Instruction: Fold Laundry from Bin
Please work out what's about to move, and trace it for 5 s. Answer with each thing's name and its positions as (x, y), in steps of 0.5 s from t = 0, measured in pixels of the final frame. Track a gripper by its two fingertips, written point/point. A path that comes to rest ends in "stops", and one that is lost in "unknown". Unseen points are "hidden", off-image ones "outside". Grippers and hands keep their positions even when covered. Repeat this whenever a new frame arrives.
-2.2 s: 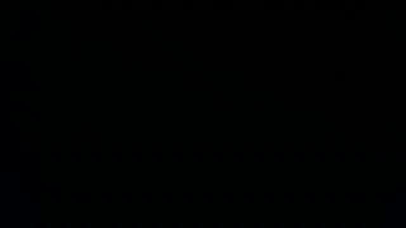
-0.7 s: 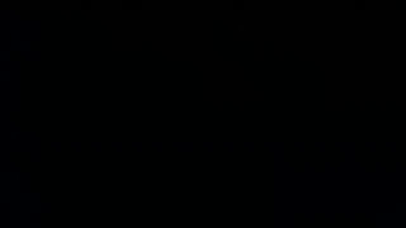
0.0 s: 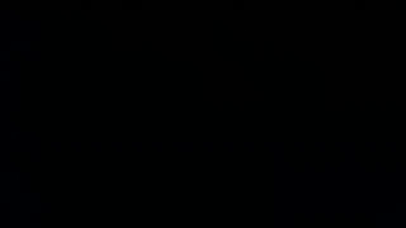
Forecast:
dark green shirt: (203, 114) (203, 114) (203, 114) (203, 114) (203, 114) (203, 114) (203, 114) (203, 114) (203, 114) (192, 118) (181, 123)

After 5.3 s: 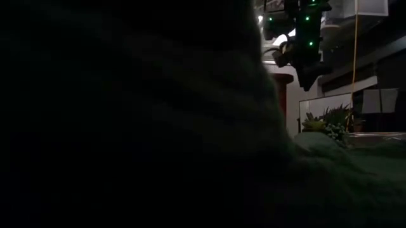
dark green shirt: (174, 125) (174, 125) (174, 125) (174, 125) (192, 119) (199, 116) (203, 114) stops
right gripper: (301, 87)/(307, 91) (310, 73)/(320, 75) (355, 60)/(377, 61) outside outside outside outside outside outside outside outside

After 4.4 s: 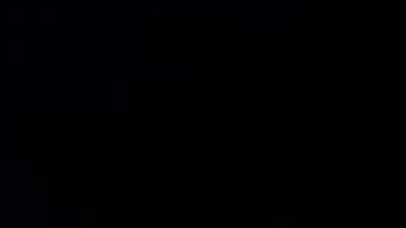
dark green shirt: (203, 114) (203, 114) (203, 114) (203, 114) (203, 114) (203, 114) (203, 114) (203, 112) (203, 108) (203, 104) (199, 105)

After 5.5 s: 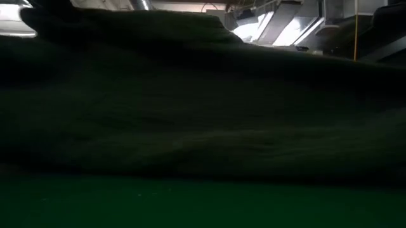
dark green shirt: (195, 106) (189, 110) (189, 113) (182, 126) (179, 131) (179, 132) (181, 134) stops
left gripper: (70, 22)/(76, 20) (82, 33)/(88, 30) (81, 37)/(88, 34) (94, 43)/(101, 41) (77, 24)/(85, 21) (38, 30)/(45, 21) (19, 67)/(23, 39) (5, 49)/(13, 9) (27, 63)/(48, 70) (76, 69)/(89, 68) (102, 71)/(112, 67)

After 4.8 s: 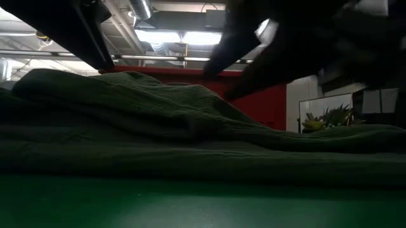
left gripper: (105, 72)/(114, 67) (105, 69)/(113, 66) (84, 70)/(91, 67) (77, 74)/(84, 71) (85, 79)/(93, 75) (88, 85)/(97, 81) (91, 91)/(102, 86) (96, 93)/(105, 88) (104, 91)/(113, 86) (123, 83)/(130, 79) (149, 66)/(155, 63)
right gripper: (206, 75)/(225, 97) (186, 106)/(195, 117) (176, 100)/(181, 106) (171, 88)/(176, 93) (174, 86)/(179, 91) (178, 87)/(183, 92) (182, 88)/(186, 92) (182, 89)/(187, 94) (192, 77)/(200, 90) (228, 84)/(238, 96) (262, 91)/(274, 98)

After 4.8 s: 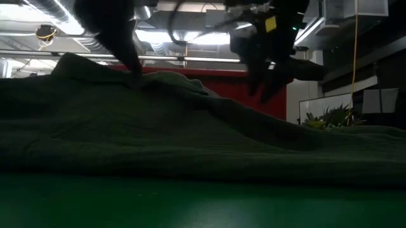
left gripper: (135, 79)/(140, 75) (162, 62)/(168, 59) (174, 63)/(179, 60) (179, 61)/(184, 59) (180, 61)/(185, 59) (180, 61)/(185, 59) (179, 66)/(184, 64) (177, 76)/(183, 73) (169, 82)/(176, 80) (162, 88)/(170, 86) (154, 92)/(163, 91)
right gripper: (251, 95)/(263, 103) (281, 99)/(294, 103) (302, 123)/(316, 125) (306, 142)/(318, 143) (311, 147)/(319, 148) (308, 140)/(313, 141) (302, 126)/(307, 127) (307, 122)/(311, 122) (309, 123)/(314, 123) (312, 123)/(316, 123) (314, 124)/(319, 124)

